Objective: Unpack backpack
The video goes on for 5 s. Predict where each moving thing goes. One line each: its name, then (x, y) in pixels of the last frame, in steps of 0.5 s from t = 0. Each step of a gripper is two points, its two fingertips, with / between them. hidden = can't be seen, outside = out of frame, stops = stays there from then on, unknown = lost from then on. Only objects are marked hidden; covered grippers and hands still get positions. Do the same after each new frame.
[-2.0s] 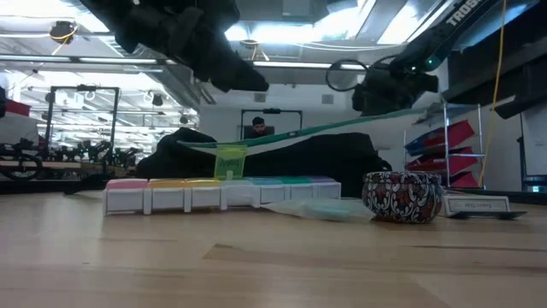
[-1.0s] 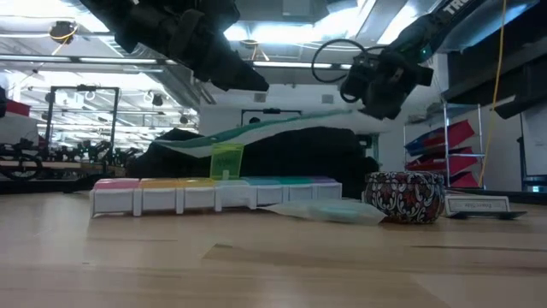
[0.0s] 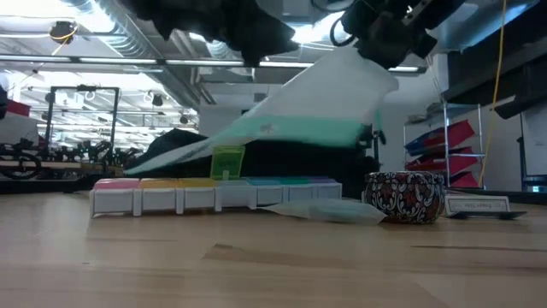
white mesh zipper pouch with green trim: (288, 115) (295, 124) (292, 126) (293, 125) (295, 124) (293, 123) (295, 123) (267, 144) (246, 164) (233, 175) (213, 184)
robot's left gripper: (298, 49)/(295, 39) (326, 69)/(322, 61) (323, 81)/(321, 77) (325, 69)/(324, 68) (326, 71)/(323, 69) (315, 83)/(313, 82) (314, 82)/(314, 82) (297, 59)/(297, 59) (239, 79)/(239, 79) (258, 130)/(244, 127) (240, 138)/(217, 129)
robot's right gripper: (357, 50)/(357, 50) (352, 60)/(352, 60) (350, 65)/(350, 65) (350, 65)/(350, 65) (349, 65)/(349, 65) (349, 65)/(349, 65) (349, 65)/(349, 65) (345, 77)/(341, 80) (338, 61)/(330, 71) (342, 58)/(332, 70) (345, 60)/(335, 71)

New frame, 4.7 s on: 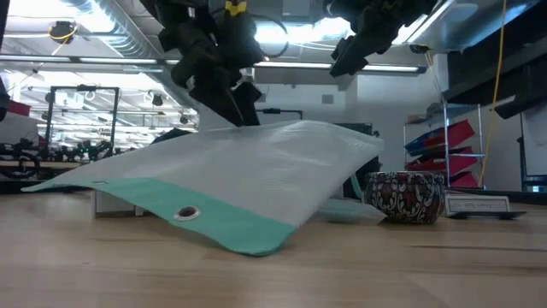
white mesh zipper pouch with green trim: (228, 177) (203, 188) (179, 199) (154, 210) (132, 217) (121, 203) (139, 180) (178, 182) (212, 185) (224, 190) (232, 196)
robot's left gripper: (257, 132)/(240, 126) (238, 140)/(214, 131) (222, 147)/(192, 144) (212, 149)/(208, 150) (198, 153)/(198, 153) (169, 91)/(169, 91) (155, 51)/(155, 51) (198, 67)/(198, 67) (213, 44)/(213, 45) (216, 47)/(216, 47) (227, 49)/(227, 49)
robot's right gripper: (342, 58)/(332, 70) (344, 59)/(335, 71) (344, 60)/(335, 71) (344, 60)/(335, 72) (344, 60)/(335, 72) (336, 20)/(319, 41) (260, 68)/(250, 74) (263, 49)/(245, 62) (255, 85)/(239, 72) (237, 45)/(228, 24) (232, 49)/(213, 13)

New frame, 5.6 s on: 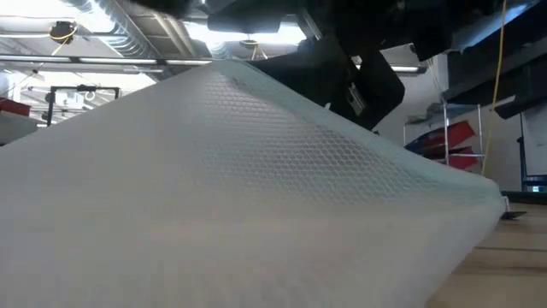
white mesh zipper pouch with green trim: (235, 205) (236, 212) (239, 224) (232, 215) (225, 205) (191, 130) (198, 56) (238, 62) (272, 83) (246, 116) (223, 129)
robot's left gripper: (179, 15)/(179, 15) (173, 73)/(173, 73) (199, 130)/(199, 130) (219, 121)/(219, 121) (222, 119)/(222, 119) (230, 13)/(230, 13) outside outside outside (213, 21)/(213, 21) (214, 52)/(214, 52)
robot's right gripper: (229, 67)/(208, 22) (239, 94)/(215, 43) (251, 106)/(222, 48) (225, 86)/(188, 13) (198, 82)/(186, 61) (227, 46)/(227, 46) (266, 4)/(266, 4) outside (303, 13)/(303, 13) (282, 72)/(282, 72) (259, 99)/(259, 99)

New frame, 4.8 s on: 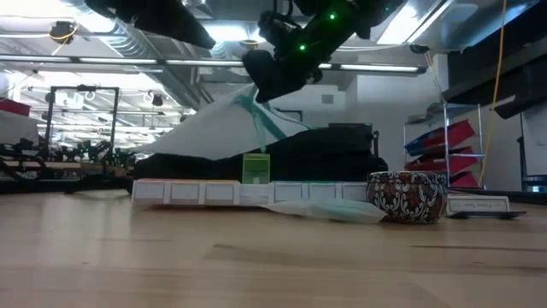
white mesh zipper pouch with green trim: (224, 130) (220, 127) (220, 117) (216, 114) stops
robot's left gripper: (214, 44)/(214, 44) (234, 82)/(234, 82) (249, 69)/(251, 70) (231, 57)/(249, 66) (227, 53)/(243, 68) (221, 73)/(235, 88) (234, 77)/(234, 78) stops
robot's right gripper: (258, 96)/(258, 96) (254, 93)/(255, 93) (254, 76)/(256, 76) (244, 66)/(246, 67) (238, 68)/(240, 69) (227, 57)/(228, 57) (234, 64)/(235, 64) (251, 62)/(252, 61) (296, 79)/(295, 72) (367, 92)/(360, 95) (397, 131)/(378, 133)

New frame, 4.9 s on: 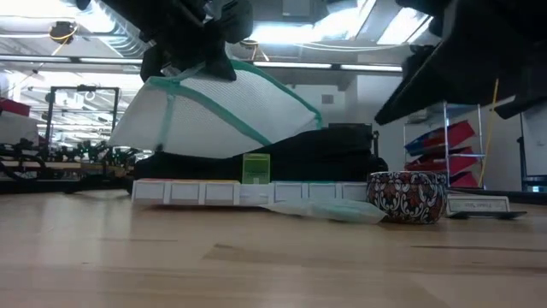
round patterned tin: (407, 198) (407, 198) (412, 198) (418, 198) (416, 198) (411, 183) (377, 108) (347, 65) (331, 66) (313, 68) (290, 94)
robot's left gripper: (234, 76)/(235, 76) (234, 77)/(235, 76) (234, 77)/(235, 77) (235, 78)/(236, 78) (235, 78)/(236, 78) (235, 78)/(235, 78) (242, 85)/(242, 85) (247, 91)/(248, 91) stops
robot's right gripper: (394, 108)/(378, 120) (406, 163)/(385, 158) (406, 199)/(384, 190) (413, 204)/(390, 194) (410, 203)/(390, 194) (409, 200)/(388, 192) (367, 64)/(346, 84) (353, 48)/(337, 70) (335, 56)/(328, 75) (301, 49)/(299, 68) (276, 84)/(287, 100)

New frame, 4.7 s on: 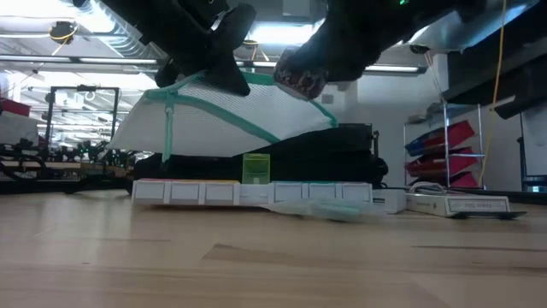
white mesh zipper pouch with green trim: (219, 119) (218, 119) (208, 122) (214, 116) (217, 113) stops
round patterned tin: (301, 74) (280, 111) hidden hidden hidden hidden hidden hidden hidden hidden hidden
robot's left gripper: (247, 91)/(248, 91) (248, 90)/(248, 90) (257, 76)/(258, 76) (265, 64)/(265, 64) stops
robot's right gripper: (286, 63)/(293, 78) (263, 106)/(279, 114) (250, 102)/(269, 106) (253, 81)/(269, 85) (298, 32)/(298, 43) (302, 23)/(297, 38) (302, 23)/(297, 38) (302, 23)/(297, 38) (299, 18)/(295, 34) (290, 28)/(286, 53) (286, 117)/(288, 124)

